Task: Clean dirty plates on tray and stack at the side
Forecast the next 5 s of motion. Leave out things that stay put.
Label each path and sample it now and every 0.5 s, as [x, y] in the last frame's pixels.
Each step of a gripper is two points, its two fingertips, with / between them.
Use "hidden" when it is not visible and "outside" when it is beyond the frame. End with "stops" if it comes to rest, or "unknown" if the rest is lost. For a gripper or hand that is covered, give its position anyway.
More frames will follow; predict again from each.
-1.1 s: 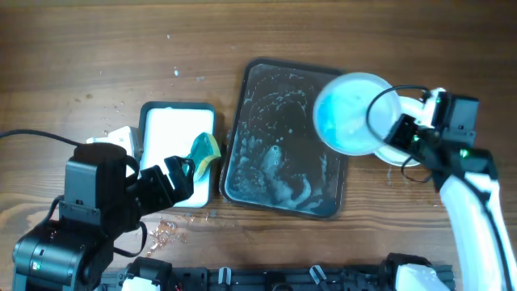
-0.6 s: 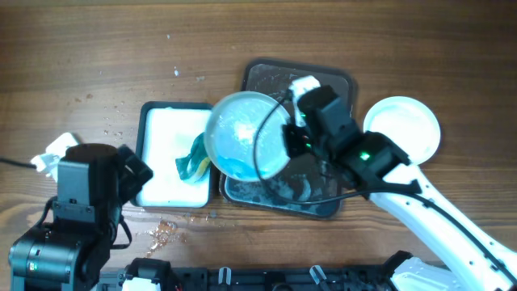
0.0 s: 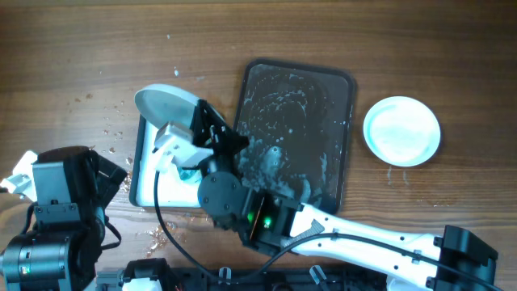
pale blue plate: [171, 110] [252, 100] [391, 89] [402, 131] stops
robot's left gripper: [64, 208]/[98, 163] [76, 205]/[109, 162] [77, 205]/[110, 162] [77, 205]/[110, 162] [77, 205]/[110, 162] [77, 205]/[110, 162] [77, 205]/[110, 162] [77, 205]/[110, 162] [72, 246]/[104, 202] [106, 172]/[128, 148] [132, 162]/[154, 147]
robot's right gripper: [202, 102]/[202, 101] [259, 98]/[260, 98] [437, 104]/[438, 105] [433, 131]/[451, 148] [321, 169]/[348, 163] [338, 179]/[377, 141] [331, 176]/[368, 150] stops

